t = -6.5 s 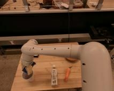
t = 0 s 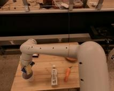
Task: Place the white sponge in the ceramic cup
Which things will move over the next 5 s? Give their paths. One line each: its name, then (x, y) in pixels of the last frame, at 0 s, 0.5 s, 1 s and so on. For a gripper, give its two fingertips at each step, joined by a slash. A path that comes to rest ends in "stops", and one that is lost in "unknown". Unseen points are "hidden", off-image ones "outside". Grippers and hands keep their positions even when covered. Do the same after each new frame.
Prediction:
robot's right gripper: (22, 71)/(22, 70) (22, 71)/(22, 70) (22, 71)/(21, 70) (22, 71)/(21, 70) (22, 71)/(21, 70) (22, 71)/(21, 70) (22, 71)/(21, 70) (22, 71)/(21, 70) (24, 75)/(18, 70) (27, 77)/(16, 69) (28, 78)/(17, 69)

